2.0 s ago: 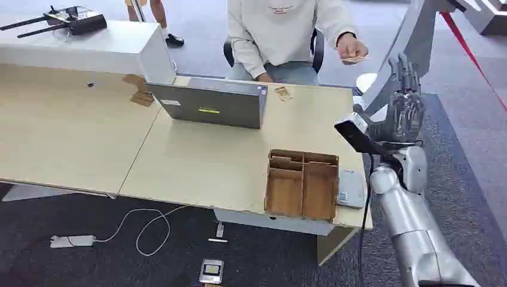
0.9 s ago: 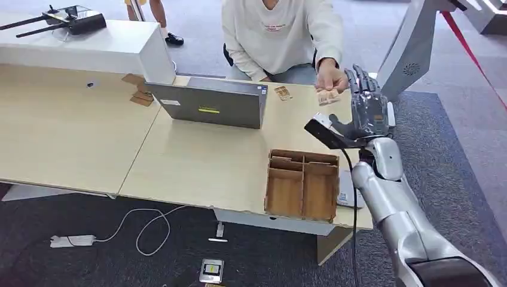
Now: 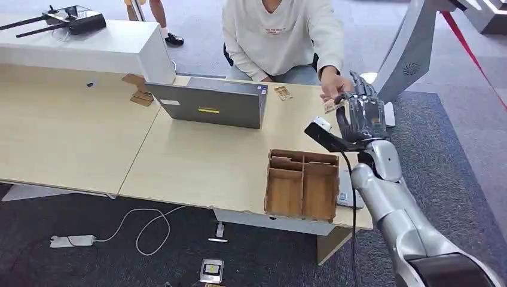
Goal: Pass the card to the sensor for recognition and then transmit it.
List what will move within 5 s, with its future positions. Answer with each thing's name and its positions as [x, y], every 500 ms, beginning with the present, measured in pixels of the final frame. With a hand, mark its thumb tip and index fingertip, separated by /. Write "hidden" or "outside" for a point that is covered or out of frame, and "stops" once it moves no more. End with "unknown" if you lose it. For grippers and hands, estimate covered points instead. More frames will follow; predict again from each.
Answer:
robot hand: [339, 106]/[337, 100] [341, 104]/[335, 105] [369, 99]/[362, 102] [394, 117]/[388, 118] [391, 134]/[385, 136] [388, 151]/[381, 152] [377, 162]/[370, 162] [367, 169]/[360, 170] [363, 168]/[357, 169] [379, 149]/[372, 150] [407, 98]/[402, 96]
human hand on the right: [334, 97]/[341, 99] [337, 96]/[345, 94] [334, 77]/[340, 81] [277, 56]/[275, 64] [276, 50]/[274, 58] [276, 52]/[274, 60] [275, 53]/[273, 61] [274, 54]/[273, 62] [274, 54]/[273, 62] [278, 51]/[277, 59] [347, 75]/[356, 74]

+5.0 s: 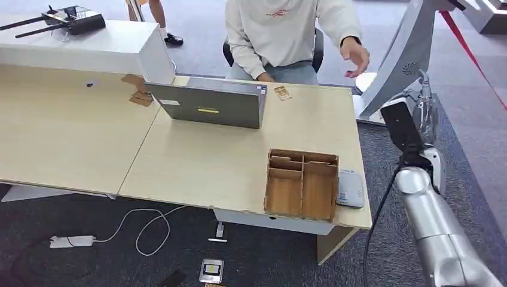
tan printed card: hidden hidden hidden [299, 79] [293, 92] stops
robot hand: [407, 98]/[402, 96] [337, 75]/[330, 74] [331, 87]/[332, 69] [328, 94]/[343, 59] [360, 82]/[398, 35] [366, 116]/[399, 74] [350, 132]/[370, 92] [334, 149]/[342, 111] [318, 165]/[313, 129] [311, 168]/[311, 130] [308, 175]/[312, 133]
human hand on the right: [347, 75]/[356, 74] [311, 76]/[326, 80] [307, 76]/[317, 80] [299, 75]/[305, 82] [295, 82]/[299, 93] [285, 60]/[284, 71] [287, 67]/[287, 75] [288, 73]/[289, 80] [289, 79]/[292, 84] stops

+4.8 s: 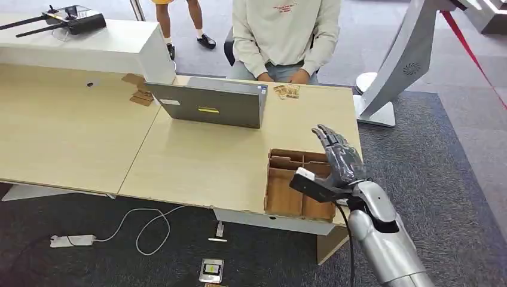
brown printed card: [319, 164] [319, 164] [319, 164] [319, 164] [319, 164] [319, 164] [319, 164] [320, 163] [320, 161] [321, 160] [336, 140]
robot hand: [308, 172]/[312, 130] [307, 179]/[312, 138] [314, 179]/[320, 140] [315, 179]/[322, 142] [315, 177]/[322, 139] [315, 174]/[322, 135] [314, 170]/[322, 131] [318, 167]/[322, 138] [322, 164]/[322, 146] [326, 161]/[322, 154] [343, 137]/[338, 131]
human hand on the right: [289, 79]/[292, 84] [289, 79]/[292, 84] [289, 79]/[292, 84] [289, 79]/[292, 84] [289, 79]/[292, 84] [289, 79]/[292, 84] [289, 79]/[292, 84] [289, 79]/[292, 84] [289, 79]/[292, 84] [289, 79]/[292, 84] [285, 65]/[284, 72]

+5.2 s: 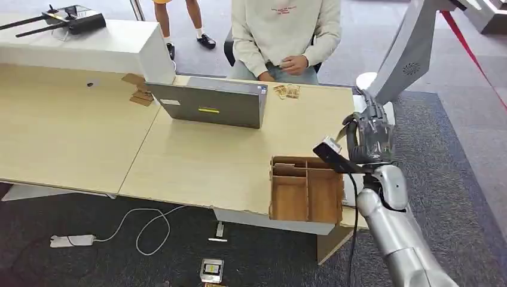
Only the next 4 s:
brown printed card: [342, 132] [357, 119] [347, 110] [324, 104] [309, 89] [296, 85] [277, 68] [287, 51] [315, 134]
robot hand: [349, 127]/[345, 122] [366, 111]/[360, 107] [356, 102]/[351, 98] [331, 99]/[326, 95] [327, 97]/[335, 75] [372, 85]/[409, 41] outside outside [459, 245]/[485, 243]
human hand on the right: [283, 59]/[280, 67] [325, 84]/[347, 88] [338, 101]/[356, 99] [322, 94]/[334, 97] [308, 83]/[313, 90] [302, 79]/[305, 84] [283, 72]/[286, 77] [295, 83]/[298, 87] outside
human hand on the left: [273, 79]/[272, 84] [272, 80]/[271, 84] [273, 80]/[270, 84] [273, 80]/[271, 84] [275, 80]/[272, 84] [275, 78]/[274, 83] [273, 68]/[277, 72] [285, 50]/[291, 43] [321, 128]/[315, 133]

